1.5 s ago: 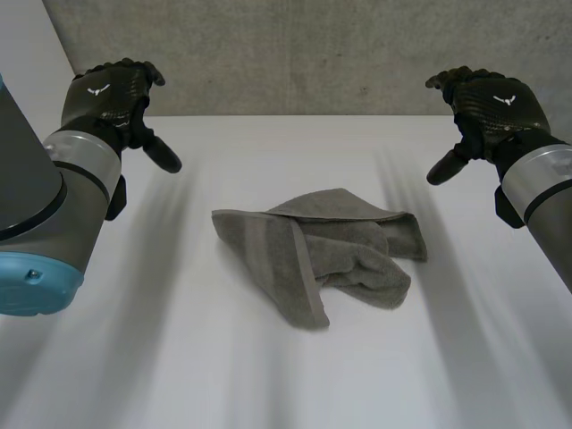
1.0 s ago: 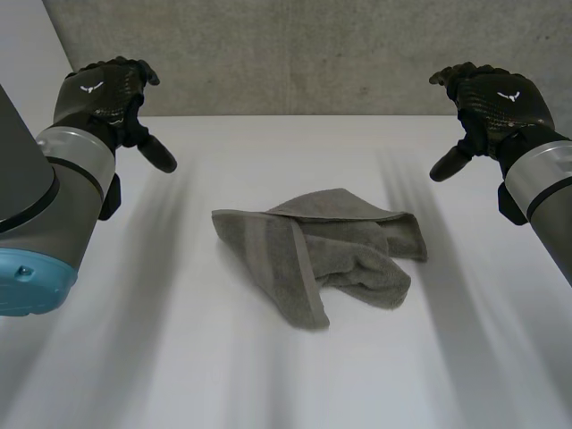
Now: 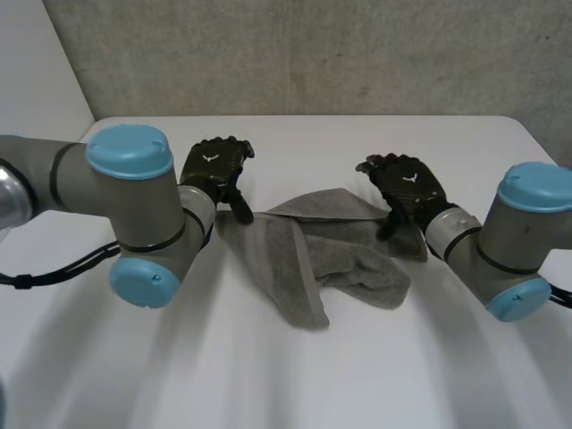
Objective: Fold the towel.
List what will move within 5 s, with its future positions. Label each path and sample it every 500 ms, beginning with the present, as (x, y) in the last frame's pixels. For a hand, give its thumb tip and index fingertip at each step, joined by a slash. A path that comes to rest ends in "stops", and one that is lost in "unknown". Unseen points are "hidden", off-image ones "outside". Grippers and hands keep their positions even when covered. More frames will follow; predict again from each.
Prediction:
gray towel: (318, 250) (319, 251) (320, 252) (320, 252) (321, 252) (323, 252) (324, 250) (323, 246) (310, 241) (305, 227) (301, 212)
left robot hand: (248, 220)/(251, 156) (254, 221)/(257, 162) (260, 222)/(263, 168) (253, 225)/(254, 175) (265, 228)/(271, 180) (266, 238)/(272, 194) (258, 242)/(263, 206) (247, 238)/(252, 210) (224, 204)/(230, 182) (210, 219)/(219, 197) (199, 246)/(212, 222)
right robot hand: (381, 236)/(357, 169) (390, 216)/(374, 172) (399, 196)/(391, 175) (382, 235)/(356, 172) (382, 228)/(371, 193) (387, 217)/(376, 190) (394, 203)/(384, 183) (400, 193)/(390, 179) (403, 195)/(391, 182) (406, 214)/(393, 200) (410, 238)/(396, 222)

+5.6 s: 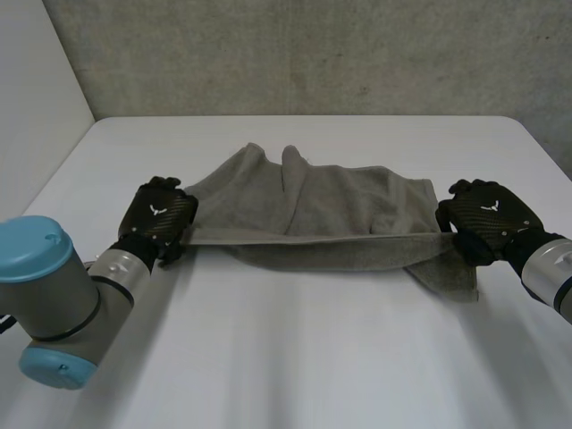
gray towel: (324, 219) (329, 218) (327, 218) (315, 227) (315, 228) (304, 221) (293, 214) (290, 213) (302, 239) (303, 255) (298, 253)
left robot hand: (179, 251)/(189, 229) (196, 260)/(208, 235) (177, 248)/(185, 223) (140, 206)/(143, 184) (141, 210)/(143, 188) (122, 201)/(123, 179) (102, 192)/(104, 171) (58, 163)/(63, 140) (103, 200)/(111, 183) (142, 229)/(152, 196) (150, 235)/(161, 176)
right robot hand: (458, 241)/(445, 231) (470, 239)/(459, 225) (470, 240)/(459, 227) (442, 287)/(432, 254) (433, 315)/(420, 262) (439, 286)/(427, 248) (444, 257)/(434, 235) (506, 181)/(494, 167) (480, 191)/(466, 174) (447, 209)/(431, 186) (440, 222)/(417, 178)

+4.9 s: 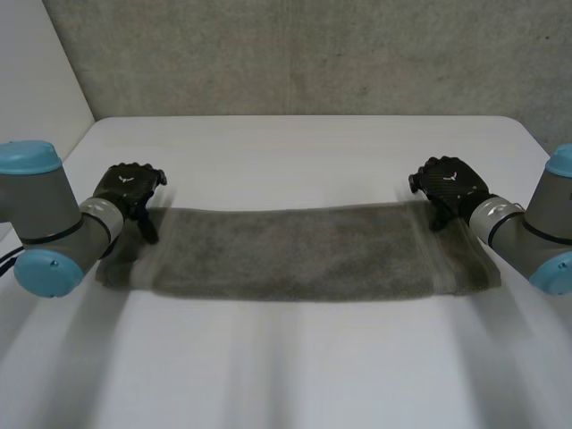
gray towel: (298, 253) (298, 253) (298, 253) (348, 256) (355, 260) (334, 263) (314, 266) (303, 264) (291, 262) (280, 264) (270, 271)
left robot hand: (154, 240)/(164, 183) (136, 214)/(147, 146) (149, 244)/(156, 167) (148, 245)/(155, 169) (170, 238)/(177, 161) (206, 226)/(214, 145) (233, 218)/(239, 139) (216, 234)/(219, 167) (199, 249)/(200, 195) (196, 265)/(194, 218) (211, 281)/(211, 233)
right robot hand: (434, 227)/(414, 190) (461, 203)/(431, 128) (474, 305)/(442, 250) (541, 263)/(522, 227) (525, 252)/(506, 212) (453, 263)/(427, 202) (388, 270)/(356, 197) (351, 264)/(323, 210) (313, 258)/(289, 223) (291, 262)/(270, 232) (294, 284)/(273, 234)

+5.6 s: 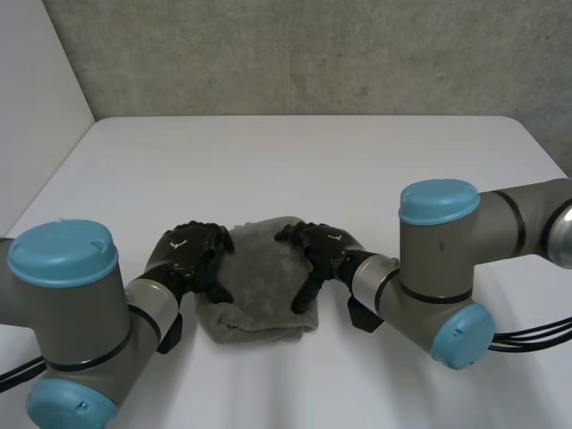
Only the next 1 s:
left robot hand: (230, 300)/(231, 250) (236, 307)/(232, 258) (211, 203)/(206, 119)
right robot hand: (297, 309)/(277, 238) (309, 305)/(295, 234) (382, 206)/(372, 115)

